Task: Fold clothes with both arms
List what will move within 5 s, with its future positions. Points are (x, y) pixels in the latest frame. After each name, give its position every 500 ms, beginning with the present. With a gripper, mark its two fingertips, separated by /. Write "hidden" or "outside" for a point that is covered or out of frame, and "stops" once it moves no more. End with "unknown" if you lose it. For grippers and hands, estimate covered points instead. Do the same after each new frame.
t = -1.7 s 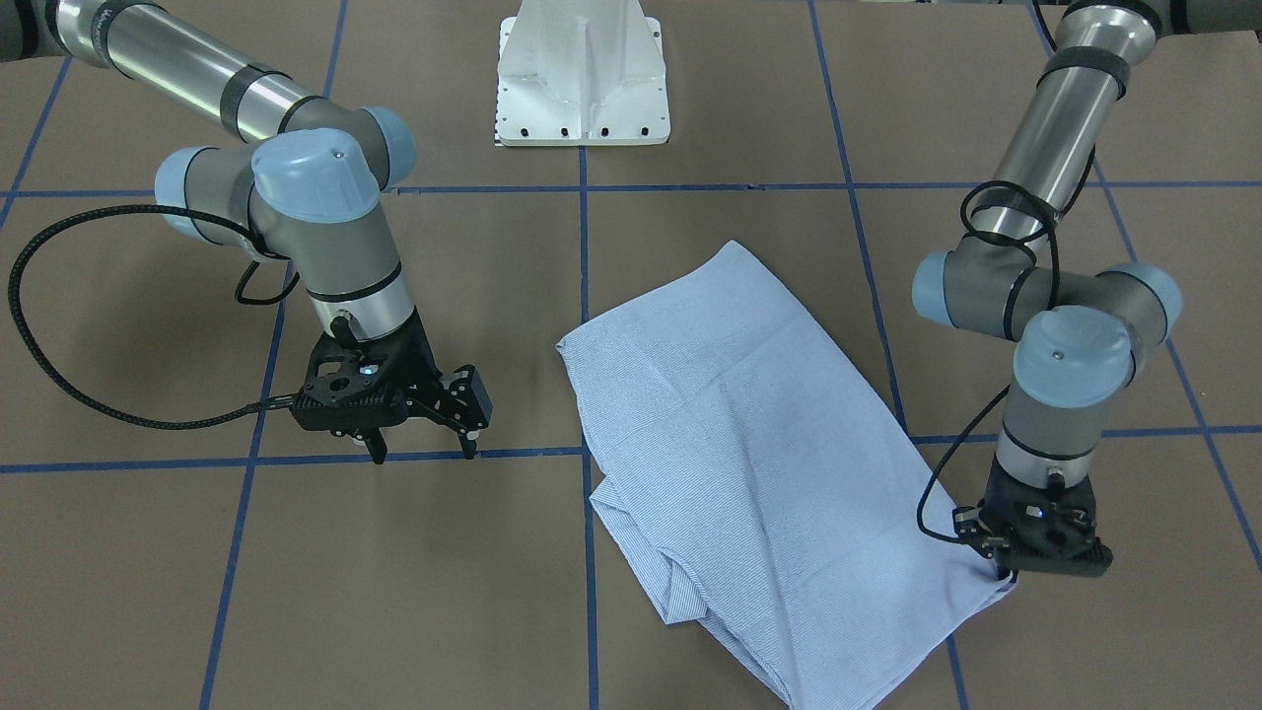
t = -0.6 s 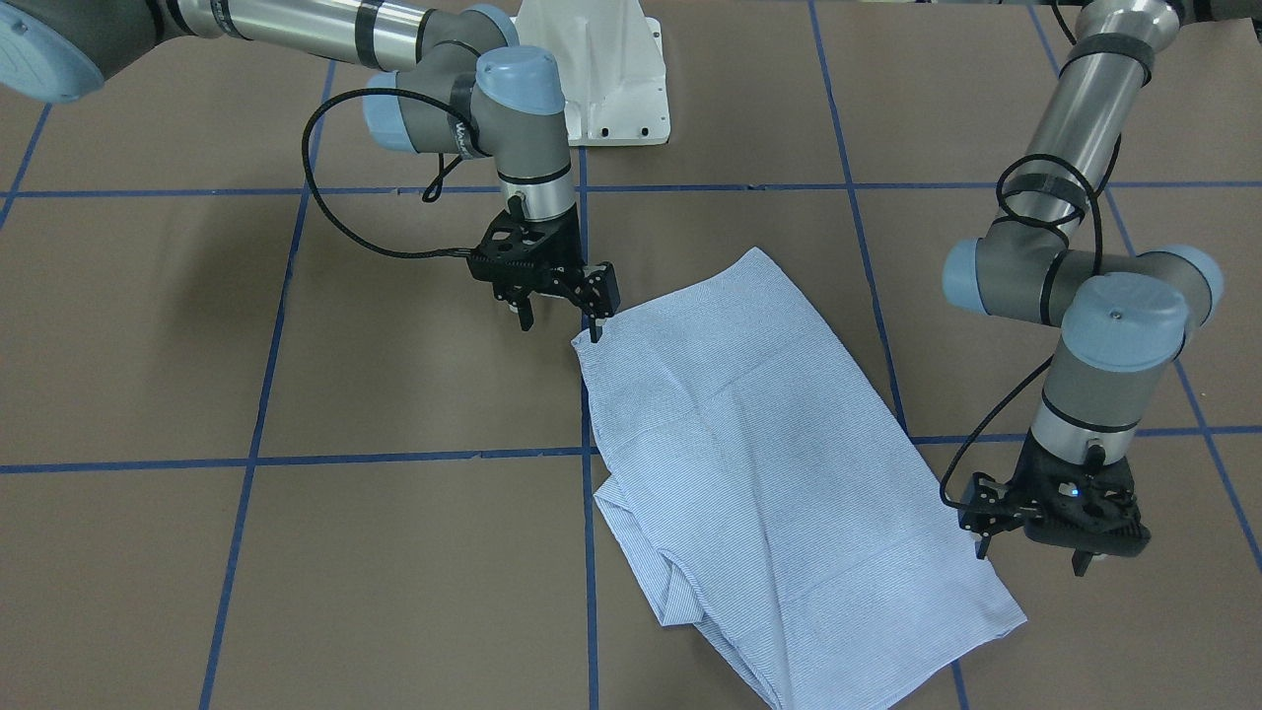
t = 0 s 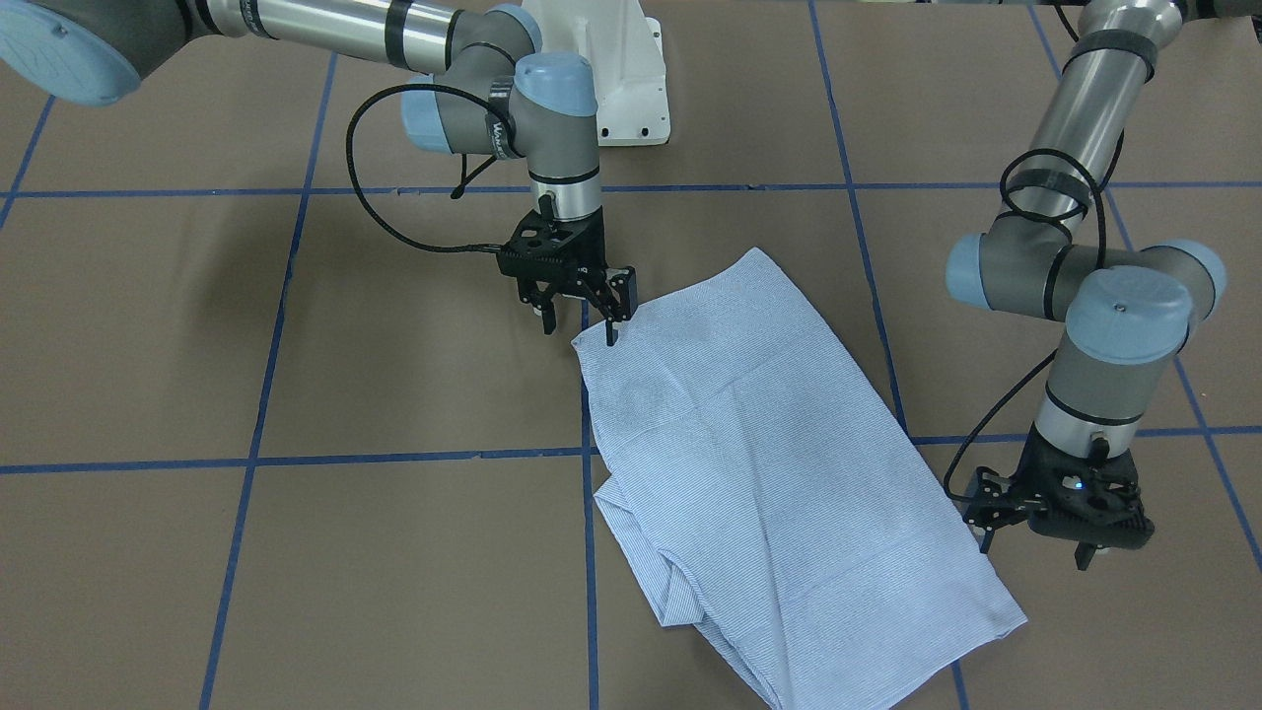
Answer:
light blue shirt: (781, 485) (781, 485) (781, 485) (781, 485) (781, 485) (781, 485) (781, 485) (781, 485) (772, 480) (761, 474) (745, 465)
robot's left gripper: (1074, 561)/(985, 544) (1075, 558)/(986, 541) (1074, 557)/(984, 540) (1073, 556)/(983, 540) (1072, 557)/(982, 540) (1072, 557)/(982, 540) (1071, 557)/(982, 540) (1071, 557)/(982, 540) (1071, 557)/(981, 540) (1071, 557)/(981, 540) (1029, 524)/(943, 506)
robot's right gripper: (610, 345)/(552, 334) (609, 354)/(558, 344) (611, 359)/(566, 350) (602, 355)/(593, 353) (598, 353)/(596, 352) (612, 354)/(574, 349) (620, 352)/(557, 343) (611, 356)/(567, 350) (607, 354)/(579, 349) (595, 349)/(592, 348) (558, 314)/(555, 313)

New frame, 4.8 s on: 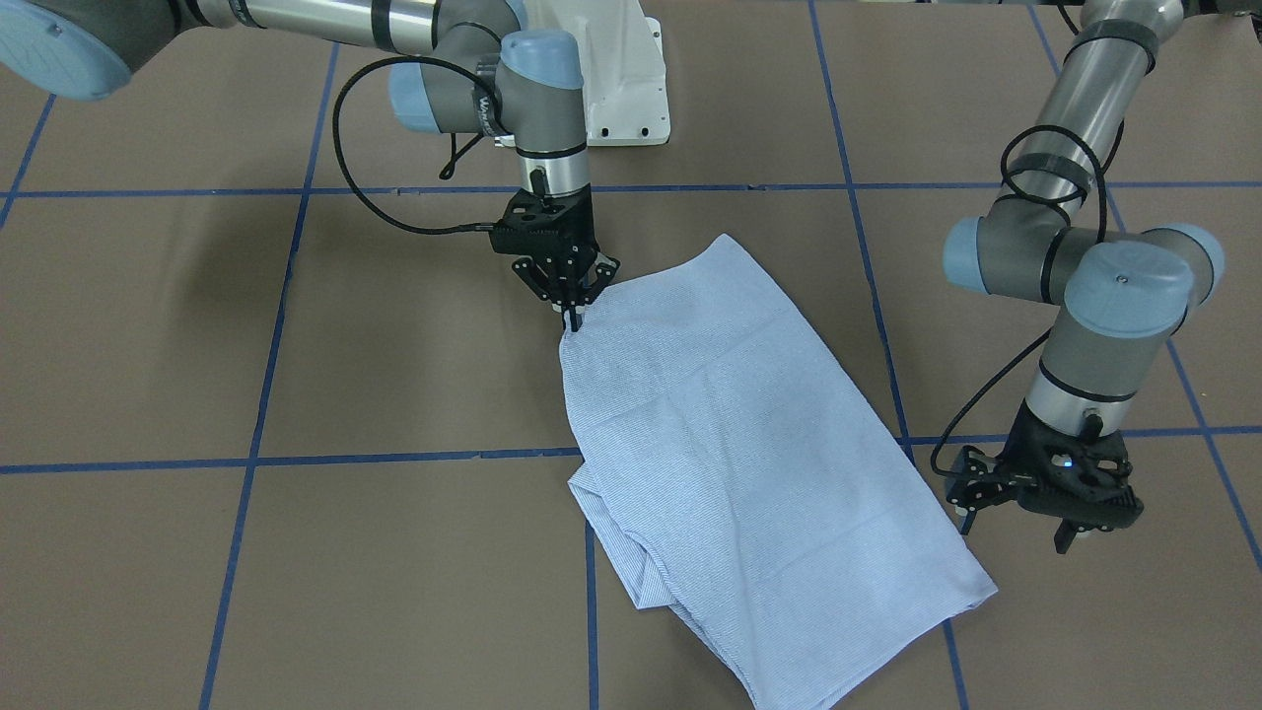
light blue shirt: (753, 469) (728, 456) (703, 443) (698, 440) (697, 439) (688, 429) (680, 420) (658, 386) (615, 310) (613, 279) (623, 309)
robot's left gripper: (1054, 548)/(966, 530) (930, 415)/(857, 399) (789, 243)/(735, 236) (730, 201)/(693, 204) (700, 207)/(673, 211) (695, 211)/(674, 215) (677, 207)/(677, 207) (653, 140)/(653, 140) (650, 55)/(650, 55) (669, 68)/(668, 68) (692, 167)/(692, 167)
robot's right gripper: (576, 330)/(573, 330) (541, 283)/(538, 283) (539, 275)/(536, 275) (540, 275)/(538, 275) (541, 274)/(539, 274) (542, 274)/(539, 274) (539, 275)/(536, 274) (491, 221)/(488, 221) (471, 120)/(468, 120) (501, 135)/(498, 135) (524, 230)/(521, 229)

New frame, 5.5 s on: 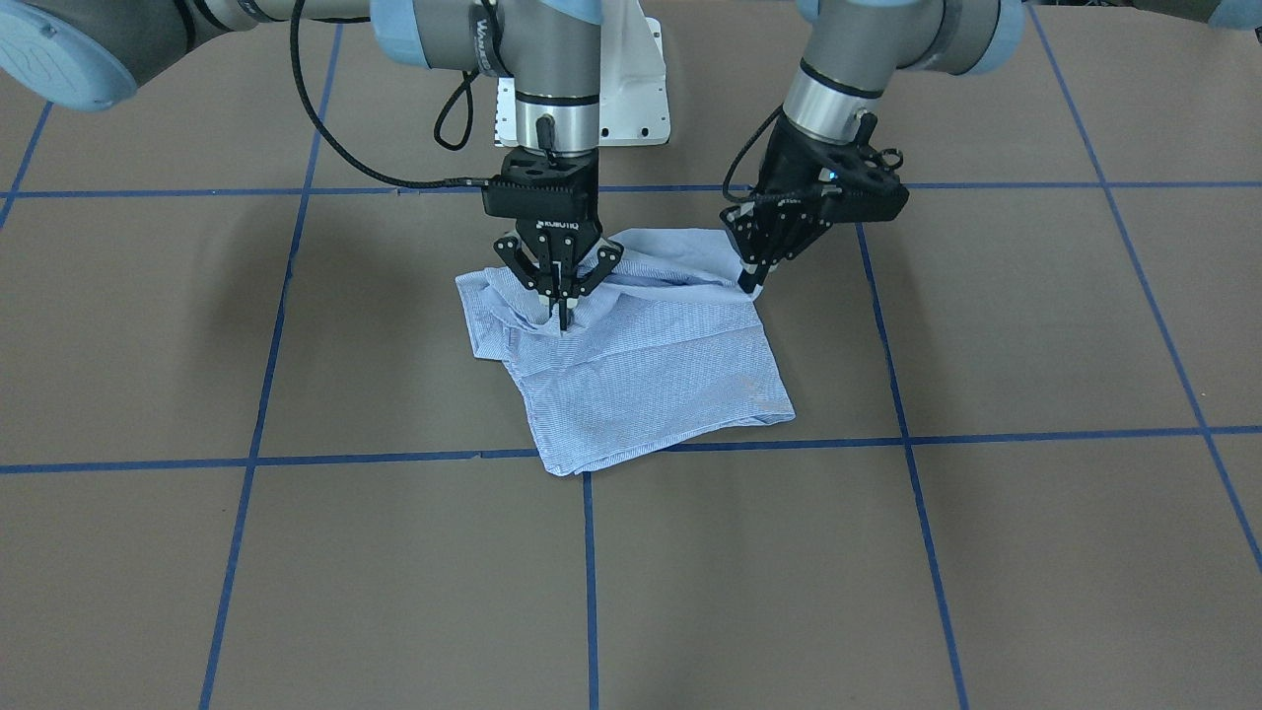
light blue shirt: (635, 347) (635, 354) (635, 361) (637, 366) stops
robot's left gripper: (747, 288)/(746, 288) (772, 392)/(771, 392) (781, 413)/(779, 413) (835, 395)/(774, 391) (1034, 354)/(950, 334) outside/(1223, 287) outside outside outside outside outside
robot's right gripper: (561, 328)/(557, 328) (582, 414)/(579, 413) (592, 428)/(580, 427) (625, 423)/(548, 420) (413, 368)/(318, 376) (39, 307)/outside outside outside outside stops

